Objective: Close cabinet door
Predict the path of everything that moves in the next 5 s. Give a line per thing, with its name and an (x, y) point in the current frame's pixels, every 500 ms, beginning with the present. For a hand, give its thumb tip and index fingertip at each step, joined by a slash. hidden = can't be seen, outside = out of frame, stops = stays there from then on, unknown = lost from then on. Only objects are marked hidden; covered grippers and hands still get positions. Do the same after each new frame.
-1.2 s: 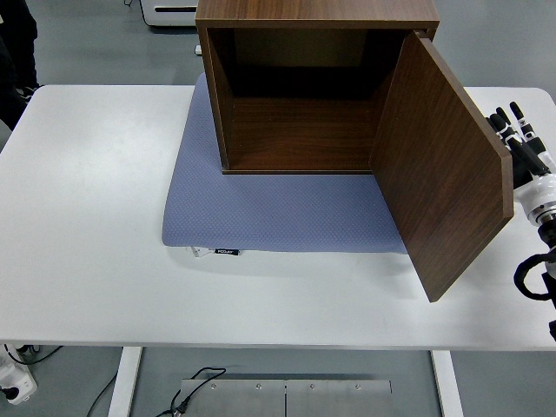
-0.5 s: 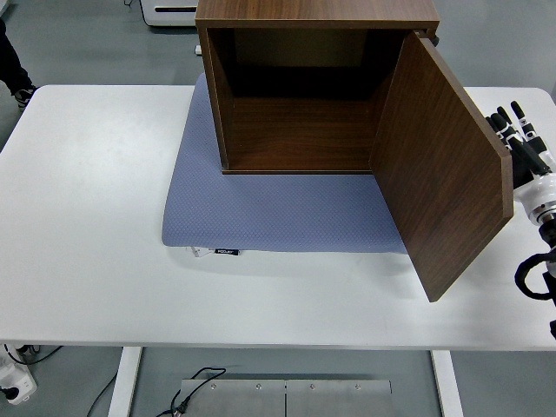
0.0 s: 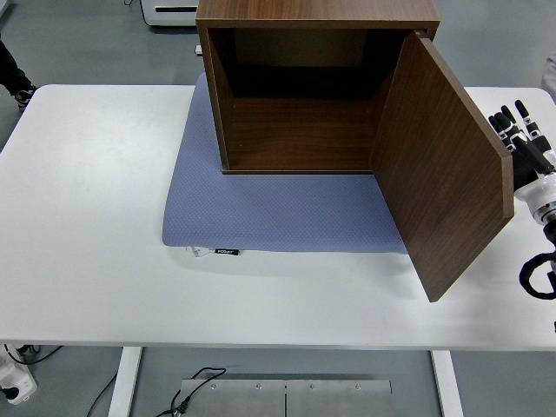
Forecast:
brown wooden cabinet door with white handle: (440, 162) (440, 162) (440, 162) (440, 162) (440, 162) (440, 162) (440, 162) (437, 163) (409, 164) (371, 159) (350, 150)
right black and white robot hand: (497, 114)/(517, 101) (504, 114)/(524, 100) (518, 120)/(535, 106) outside outside (554, 236)/(554, 176) (529, 247)/(527, 179) (480, 257)/(482, 179) (438, 249)/(437, 171) (398, 249)/(383, 163) (366, 241)/(347, 157)

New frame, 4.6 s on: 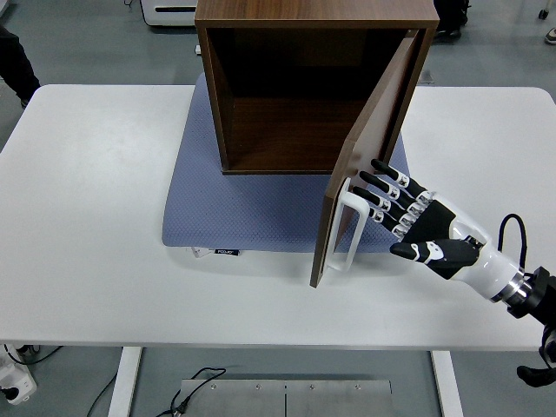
brown wooden cabinet door with white handle: (364, 157) (346, 148) (331, 137) (321, 122) (315, 110) (314, 101) stops
right black and white robot hand: (390, 249)/(372, 162) (361, 239)/(342, 156) (335, 222)/(316, 142) (306, 188)/(290, 114) (287, 157)/(274, 91) (287, 134)/(278, 79) (295, 123)/(293, 82) (297, 128)/(298, 85) (330, 150)/(325, 90) (412, 165)/(409, 99) (477, 144)/(486, 95)

